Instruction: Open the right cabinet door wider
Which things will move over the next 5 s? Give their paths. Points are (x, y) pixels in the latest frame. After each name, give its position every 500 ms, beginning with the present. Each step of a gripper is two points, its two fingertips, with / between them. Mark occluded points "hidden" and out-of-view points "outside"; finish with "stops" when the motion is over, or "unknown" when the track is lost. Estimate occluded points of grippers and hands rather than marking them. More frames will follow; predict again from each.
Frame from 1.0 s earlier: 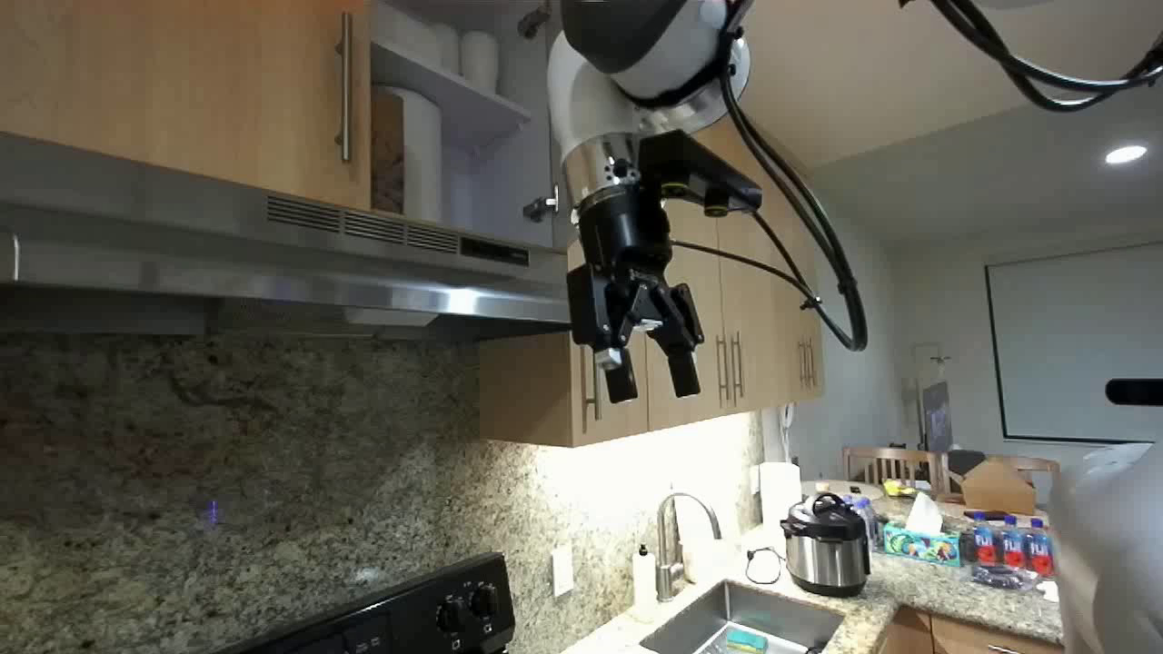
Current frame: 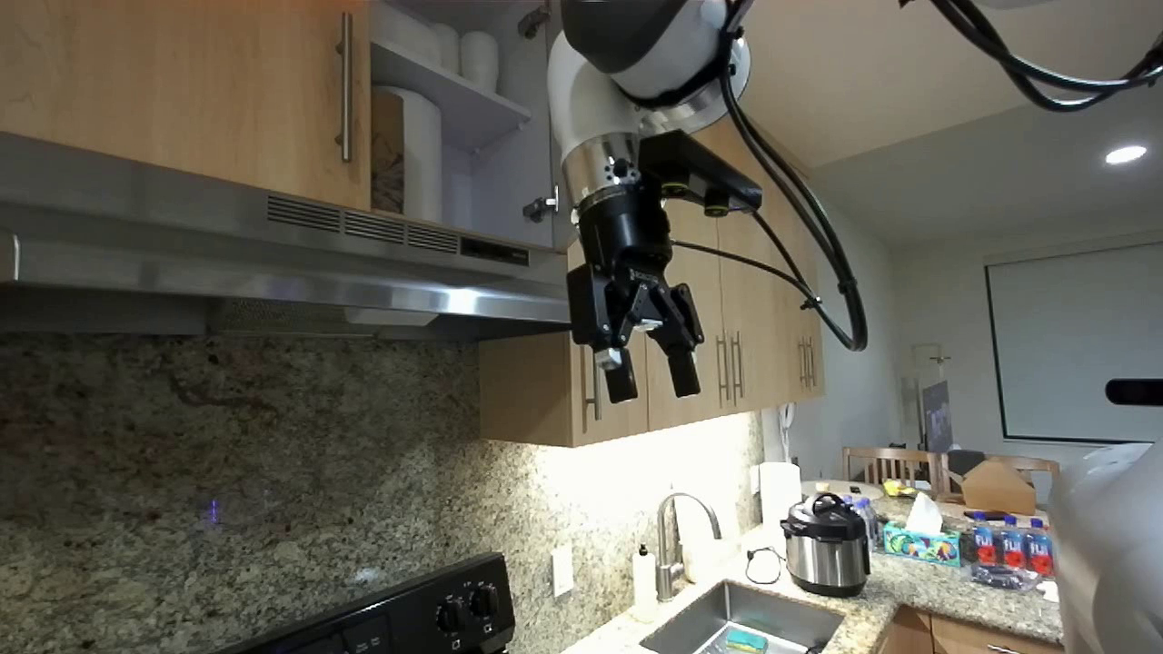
wooden cabinet door with white interior: (591, 100) (591, 100) (591, 100) (591, 100) (592, 100) (599, 101) (610, 103) (629, 106) (636, 109) (630, 108) (626, 106)
gripper: (688, 395)/(628, 401) (692, 393)/(634, 398) (773, 343)/(742, 340) (853, 260)/(829, 233) (776, 143)/(732, 95) (657, 94)/(603, 51) (708, 68)/(661, 24) (723, 69)/(691, 16) (717, 72)/(695, 15) (705, 69)/(676, 12) (714, 66)/(661, 26)

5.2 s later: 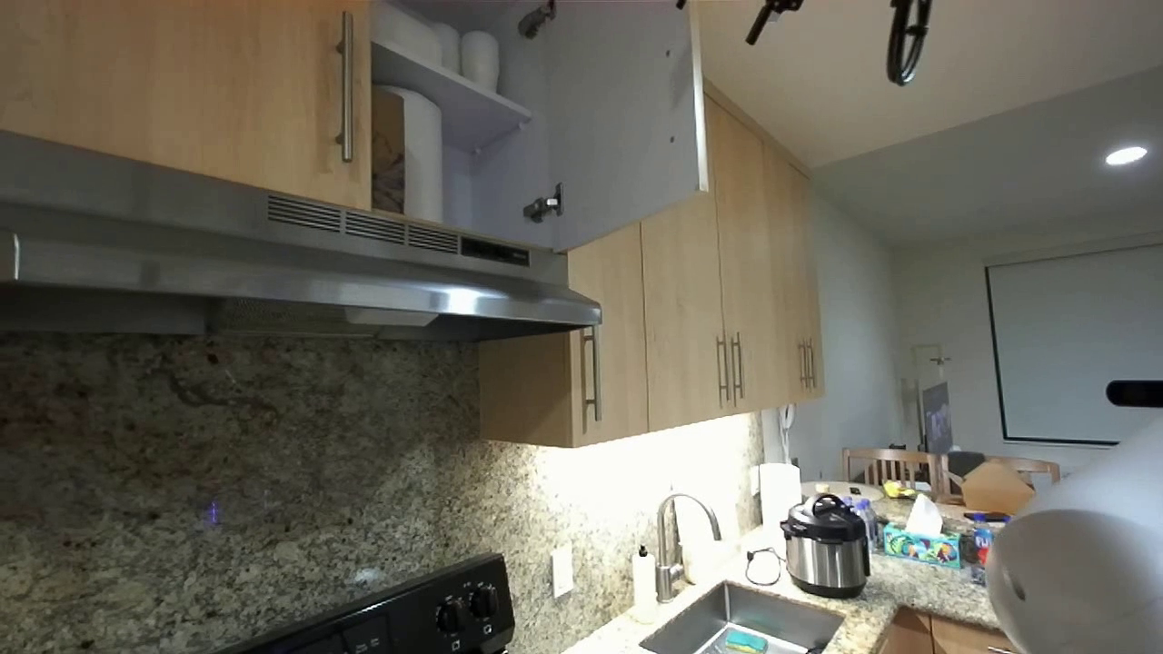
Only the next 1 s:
gripper: (747, 42)/(682, 10) (816, 4)/outside (690, 193)/(600, 183)

